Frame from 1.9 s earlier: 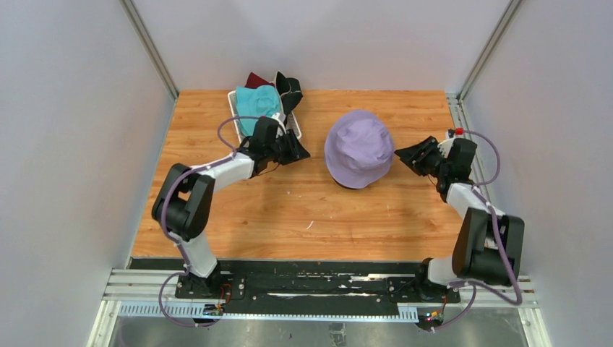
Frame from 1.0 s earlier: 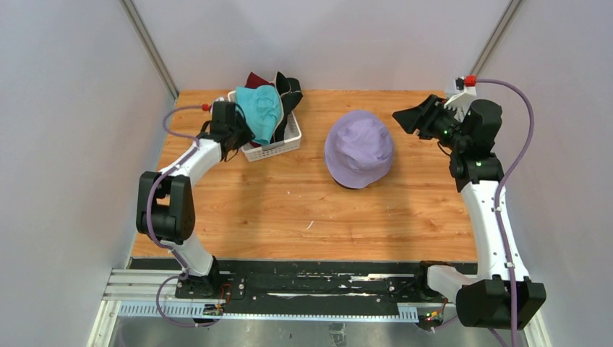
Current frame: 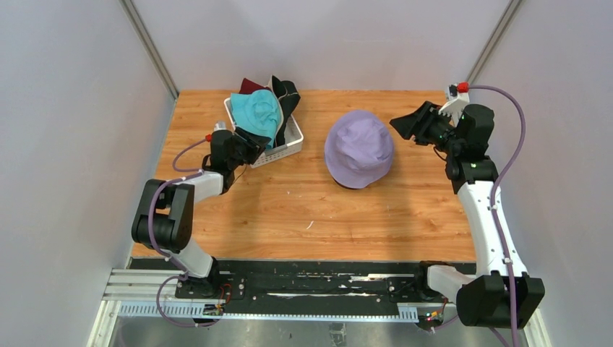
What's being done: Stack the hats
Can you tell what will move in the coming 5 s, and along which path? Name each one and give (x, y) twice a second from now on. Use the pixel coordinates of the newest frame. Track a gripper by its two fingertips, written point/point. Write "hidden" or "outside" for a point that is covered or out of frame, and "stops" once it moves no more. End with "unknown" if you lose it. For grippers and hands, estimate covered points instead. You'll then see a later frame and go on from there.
teal bucket hat: (257, 115) (257, 115) (257, 115) (257, 115) (257, 115) (256, 115) (256, 113) (255, 112) (264, 106) (281, 96) (306, 92)
robot's left gripper: (265, 147)/(270, 138) (266, 146)/(270, 137) (265, 145)/(268, 139) (262, 140)/(263, 136) (263, 145)/(265, 139) (267, 148)/(268, 142) (268, 144)/(269, 139) (270, 134)/(270, 134) (262, 98)/(262, 98) (280, 58)/(280, 58) (315, 56)/(315, 56)
robot's right gripper: (392, 121)/(403, 123) (391, 122)/(402, 125) (390, 123)/(402, 125) (390, 123)/(401, 125) (390, 124)/(401, 126) (390, 124)/(400, 127) (390, 124)/(400, 127) (390, 124)/(400, 127) (386, 124)/(397, 126) (375, 129)/(385, 127) (351, 118)/(363, 113)

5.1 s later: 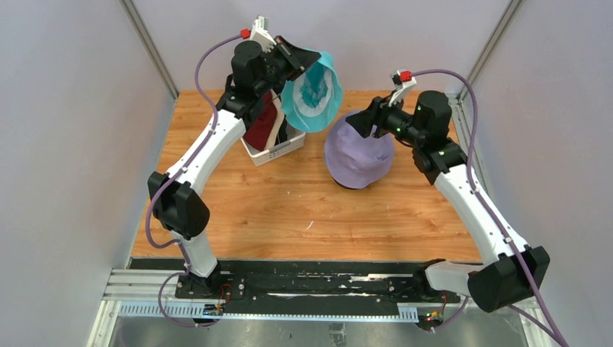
teal bucket hat: (312, 94) (314, 76) (317, 78) (328, 74) (349, 83) (363, 94) (374, 106) (370, 118) (370, 126) (366, 141) (362, 150)
robot's left gripper: (319, 54)/(319, 54) (322, 39)/(322, 39) (325, 42)/(325, 42) (329, 44)/(329, 44) (338, 76)/(338, 76) (357, 87)/(357, 87) (352, 123)/(352, 123) (344, 130)/(344, 130) (344, 139)/(344, 139) (340, 153)/(340, 153) (337, 163)/(337, 163)
robot's right gripper: (347, 118)/(358, 113) (337, 111)/(349, 107) (332, 103)/(339, 101) (348, 89)/(349, 89) (378, 102)/(379, 102) (401, 106)/(402, 105) (397, 124)/(398, 124) (387, 141)/(388, 141) (381, 159)/(389, 156) (391, 164)/(405, 162) (375, 153)/(391, 150)

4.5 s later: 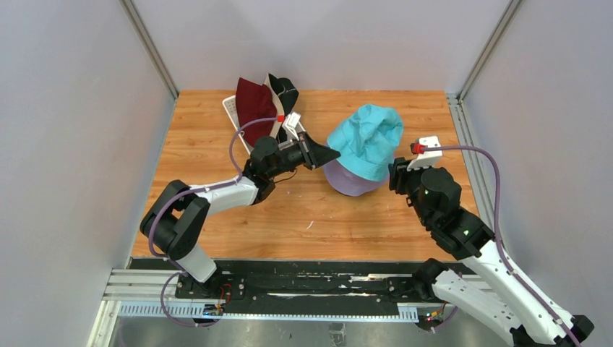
teal bucket hat: (366, 142) (362, 150) (359, 154) (358, 154) (358, 154) (358, 154) (360, 154) (349, 152) (350, 146) stops
robot's left gripper: (340, 153)/(340, 153) (337, 164)/(337, 164) (308, 166)/(313, 165) (319, 168)/(321, 163) (322, 162)/(323, 158) (320, 158)/(321, 154) (330, 150)/(330, 149) (316, 132)/(316, 132) (325, 122)/(325, 122) stops
robot's right gripper: (391, 163)/(405, 161) (373, 153)/(389, 150) (365, 151)/(381, 147) (364, 150)/(380, 146) (364, 150)/(381, 146) (365, 150)/(381, 145) (367, 149)/(384, 145) (401, 137)/(420, 138) (389, 146)/(402, 149) (388, 145)/(396, 148) (381, 147)/(387, 150)

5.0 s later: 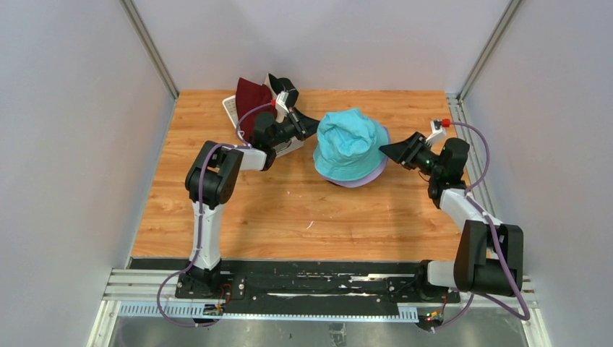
teal bucket hat: (351, 145) (347, 147) (346, 147) (347, 148) (355, 155) (357, 157) (359, 158) (360, 158) (362, 159) stops
lavender bucket hat: (353, 150) (350, 151) (350, 153) (351, 154) (355, 157) (356, 160) (357, 161) (359, 163) (361, 165) stops
robot's left gripper: (327, 124)/(327, 124) (323, 129)/(323, 129) (324, 134)/(324, 134) (325, 136)/(325, 136) (330, 148)/(330, 148) (330, 150)/(330, 150) (330, 153)/(330, 153) (330, 158)/(330, 158) (333, 164)/(333, 164) (333, 173)/(333, 173) (330, 178)/(330, 178)
robot's right gripper: (381, 147)/(387, 150) (377, 145)/(380, 148) (376, 144)/(376, 146) (378, 146)/(378, 146) (386, 149)/(386, 149) (388, 151)/(388, 151) (388, 151)/(388, 151) (387, 150)/(388, 150) (386, 149)/(387, 149) (391, 165)/(391, 165) (396, 170)/(397, 170)

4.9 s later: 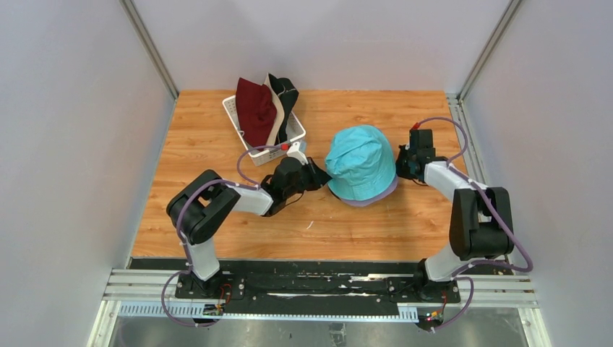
lavender bucket hat: (364, 168) (362, 169) (360, 171) (360, 171) (360, 171) (360, 171) (359, 170) (363, 166) (355, 161) stops
robot's left gripper: (331, 177)/(331, 177) (320, 182)/(324, 182) (314, 186)/(320, 185) (293, 154)/(308, 154) (326, 131)/(341, 133) (333, 131)/(349, 134) (335, 134)/(350, 136) (334, 133)/(349, 136) (332, 133)/(347, 136) (318, 130)/(334, 132) (268, 123)/(284, 121)
robot's right gripper: (394, 172)/(395, 172) (401, 156)/(411, 159) (399, 154)/(412, 156) (388, 183)/(400, 185) (379, 195)/(389, 198) (374, 190)/(383, 194) (378, 187)/(379, 188) (390, 176)/(390, 176) (390, 171)/(390, 172) (389, 165)/(392, 167) (408, 134)/(424, 139)

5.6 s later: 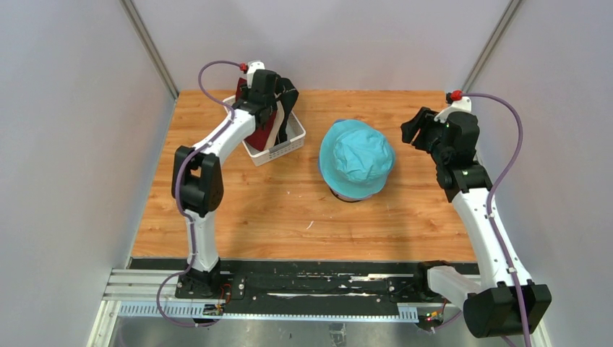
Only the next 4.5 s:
maroon hat: (255, 112) (255, 113) (257, 104) (276, 73) (306, 82) (341, 103) (359, 132) stops
robot's left gripper: (254, 105)/(267, 102) (259, 104)/(268, 102) (260, 100)/(260, 100) (253, 31)/(253, 31) (310, 60)/(310, 60) (347, 78)/(347, 78) (360, 114)/(360, 114) (354, 117)/(354, 117) (358, 111)/(358, 111) (355, 120)/(356, 120)
robot's right gripper: (404, 125)/(420, 129) (404, 124)/(420, 128) (403, 124)/(420, 128) (398, 123)/(413, 124) (384, 131)/(398, 129) (398, 134)/(414, 133) (411, 135)/(428, 135) (409, 135)/(426, 136) (406, 136)/(423, 136) (400, 137)/(416, 136)

